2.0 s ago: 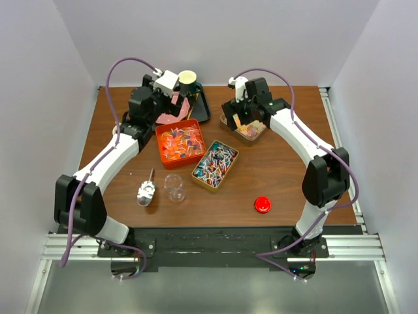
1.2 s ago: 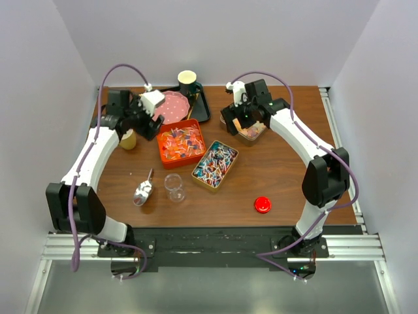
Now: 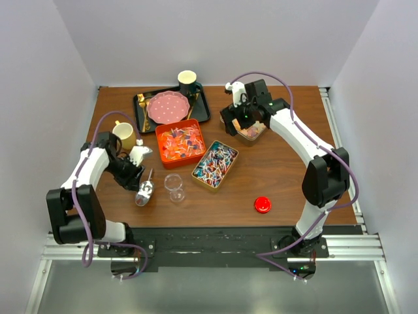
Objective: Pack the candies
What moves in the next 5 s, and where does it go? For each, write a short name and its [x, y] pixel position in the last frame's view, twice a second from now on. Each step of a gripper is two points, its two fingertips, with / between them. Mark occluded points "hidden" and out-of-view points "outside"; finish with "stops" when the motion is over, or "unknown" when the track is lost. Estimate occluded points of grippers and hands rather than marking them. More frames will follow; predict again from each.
metal scoop: [145, 190] [147, 193] [143, 184] [137, 135] [166, 134] [173, 134] [175, 133] [175, 134] [183, 132] [214, 123] [241, 115]
robot's left gripper: [133, 185]/[138, 190] [143, 192]/[143, 192] [135, 184]/[135, 184] [136, 128]/[136, 128] [164, 130]/[164, 130] [171, 129]/[171, 129] [172, 128]/[172, 128] [172, 128]/[172, 128] [174, 128]/[174, 128] [166, 124]/[175, 136] [187, 143]/[191, 152]
robot's right gripper: [227, 131]/[243, 120] [226, 133]/[243, 122] [223, 132]/[238, 120] [202, 116]/[209, 98] [189, 128]/[191, 109] [189, 126]/[190, 111] [191, 132]/[191, 121] [189, 133]/[189, 123] [189, 129]/[189, 125] [199, 130]/[199, 128] [250, 120]/[251, 118]

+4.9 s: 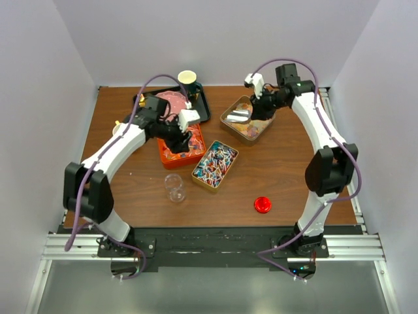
metal scoop: [243, 116] [233, 113] [242, 123] [252, 133] [252, 133] [249, 136] [240, 144] [238, 149] [237, 153] [234, 159] [227, 166]
orange candy tin: [182, 144] [182, 144] [182, 144] [182, 145] [189, 145] stops
gold tin of lollipops: [215, 166] [215, 166] [216, 166] [216, 166] [223, 166] [224, 166] [225, 166] [225, 166] [225, 167] [224, 168] [220, 170]
robot's left gripper: [184, 140]/[188, 150] [172, 132]/[177, 138] [190, 145]/[195, 154] [204, 147]/[207, 152] [215, 148]/[216, 152] [208, 140]/[213, 149] [186, 135]/[193, 143] [174, 138]/[182, 146] [168, 144]/[176, 151] [159, 144]/[169, 153] [138, 159]/[147, 178]
robot's right gripper: [250, 118]/[251, 117] [241, 115]/[242, 113] [244, 129]/[244, 127] [262, 134]/[263, 132] [262, 134]/[263, 132] [261, 133]/[261, 131] [248, 138]/[247, 136] [248, 139]/[246, 137] [247, 141]/[245, 140] [245, 155]/[244, 153] [235, 164]/[234, 162]

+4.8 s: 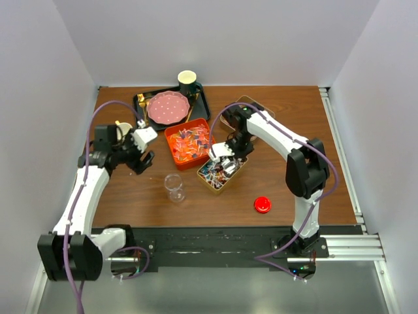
metal scoop: [231, 164] [221, 168] [213, 170] [214, 162] [215, 147] [205, 136] [198, 148] [196, 163] [190, 167] stops
gold tin of lollipops: [222, 169] [217, 172] [212, 173] stops
robot's left gripper: [141, 149]/[152, 163] [148, 172]/[154, 193] [164, 169]/[167, 190] [169, 170]/[171, 190] [155, 161]/[163, 179] [148, 145]/[163, 158] [140, 141]/[156, 152] stops
robot's right gripper: [242, 158]/[241, 156] [230, 168]/[229, 166] [224, 175]/[224, 174] [226, 170]/[226, 168] [233, 153]/[233, 151] [220, 137]/[220, 135] [218, 144]/[217, 143] [217, 151]/[215, 149] [213, 151]/[212, 149] [212, 147]/[211, 145] [211, 145]/[209, 144]

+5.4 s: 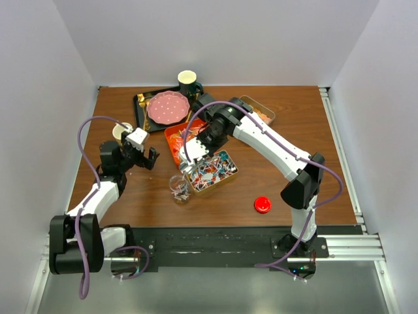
metal scoop: [189, 165] [199, 156] [193, 139] [195, 135] [208, 134] [213, 133] [218, 131] [226, 129] [222, 132] [215, 138] [213, 139]
orange candy tin: [191, 143] [191, 143] [192, 143] [192, 143] [192, 143] [195, 143] [207, 143] [214, 145] stops
gold tin of lollipops: [211, 172] [211, 172] [211, 172] [211, 172] [211, 172] [211, 173] [214, 177] [217, 181] stops
robot's left gripper: [141, 142]/[158, 153] [149, 128]/[163, 139] [172, 133]/[179, 142] [164, 126]/[177, 140] [158, 119]/[172, 125] [168, 129]/[180, 135] [184, 132]/[192, 139] [179, 126]/[191, 140] [172, 136]/[184, 150] [174, 144]/[186, 154] [174, 145]/[186, 152]
robot's right gripper: [212, 144]/[210, 143] [220, 146]/[219, 144] [211, 139]/[211, 137] [216, 134]/[216, 132] [228, 136]/[228, 134] [232, 137]/[232, 135] [239, 135]/[239, 133] [245, 120]/[245, 118] [240, 117]/[238, 116] [237, 120]/[236, 119] [234, 125]/[233, 124]

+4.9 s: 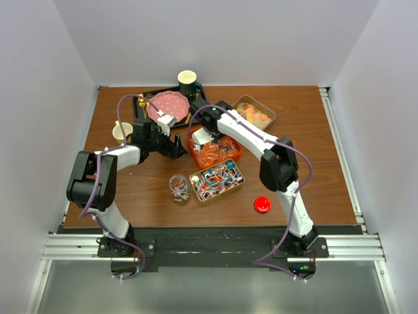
metal scoop: [212, 139] [215, 138] [218, 138] [216, 140] [209, 144] [207, 147] [202, 147] [202, 142] [210, 135] [210, 142] [196, 160]
robot's left gripper: [174, 144]/[186, 152] [173, 146]/[186, 152] [174, 147]/[187, 152] [179, 144]/[190, 149] [182, 144]/[191, 148] [183, 144]/[191, 148] [177, 147]/[186, 151] [173, 141]/[181, 146] [173, 140]/[181, 145] [168, 130]/[179, 136] [169, 130]/[180, 134]
robot's right gripper: [234, 125]/[232, 123] [239, 126]/[238, 124] [242, 130]/[241, 129] [237, 136]/[237, 134] [229, 144]/[229, 142] [226, 153]/[227, 151] [219, 155]/[220, 153] [220, 153]/[221, 152] [227, 148]/[228, 147] [236, 142]/[235, 140] [221, 146]/[220, 145]

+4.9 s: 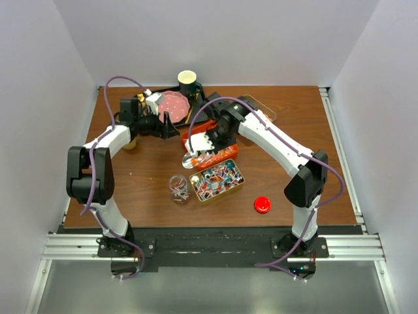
metal scoop: [197, 159] [188, 167] [187, 168] [198, 153] [191, 144] [200, 139] [195, 134] stops
robot's left gripper: [168, 128]/[179, 133] [169, 130]/[180, 134] [169, 125]/[180, 130] [172, 122]/[176, 125] [184, 135]/[184, 135] [177, 131]/[179, 132] [180, 133]/[183, 135] [185, 137]/[185, 137] stops
robot's right gripper: [223, 146]/[222, 144] [211, 143]/[209, 142] [211, 141]/[209, 140] [223, 138]/[222, 136] [217, 138]/[216, 136] [225, 140]/[225, 138] [218, 137]/[218, 135] [213, 144]/[213, 134] [217, 133]/[218, 120] [208, 139]/[208, 131] [207, 139]/[206, 137]

